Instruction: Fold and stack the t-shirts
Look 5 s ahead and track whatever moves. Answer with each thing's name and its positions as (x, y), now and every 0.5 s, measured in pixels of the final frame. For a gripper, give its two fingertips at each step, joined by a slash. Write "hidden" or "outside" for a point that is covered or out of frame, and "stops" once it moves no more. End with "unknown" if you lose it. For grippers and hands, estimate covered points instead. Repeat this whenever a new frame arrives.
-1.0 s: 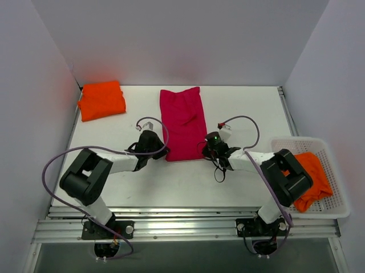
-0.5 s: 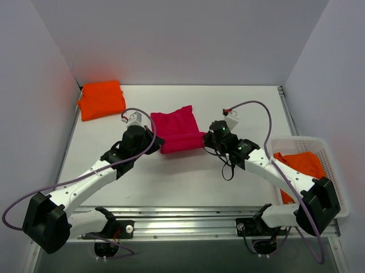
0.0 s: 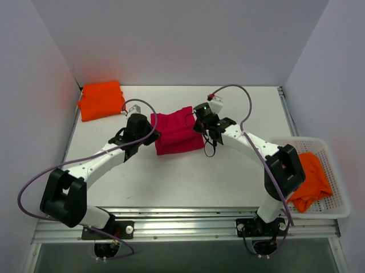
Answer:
crimson t-shirt: (177, 131) (176, 129) (176, 129) (176, 129) (175, 129) (174, 128) (173, 128) (173, 128) (174, 127) (167, 118) (148, 104)
left gripper: (161, 134)/(160, 136) (149, 81)/(140, 94) (156, 105)/(144, 115) (162, 119)/(152, 126) (157, 109)/(146, 116) (150, 98)/(141, 106) (148, 109)/(140, 115) (153, 120)/(147, 126) (156, 121)/(153, 125) (153, 108)/(151, 110) (138, 87)/(136, 90)
right gripper: (193, 128)/(195, 131) (187, 94)/(196, 100) (195, 106)/(205, 113) (198, 116)/(208, 122) (201, 115)/(211, 121) (205, 113)/(215, 119) (206, 114)/(216, 120) (207, 114)/(217, 120) (210, 112)/(219, 119) (213, 111)/(222, 118) (215, 110)/(223, 118)

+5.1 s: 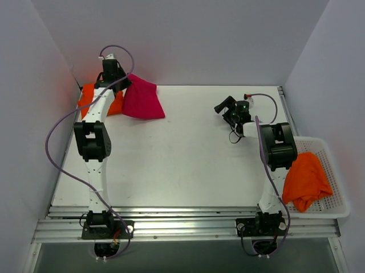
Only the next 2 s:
crimson t-shirt: (141, 100) (102, 103) stops
left gripper: (132, 82)/(130, 84) (80, 72)/(70, 83) (111, 77)/(98, 87) (120, 129)/(104, 136) (113, 142)/(96, 148)
right gripper: (215, 110)/(224, 118) (214, 109)/(223, 117) (211, 112)/(220, 119) (182, 127)/(192, 130) (180, 127)/(190, 129)

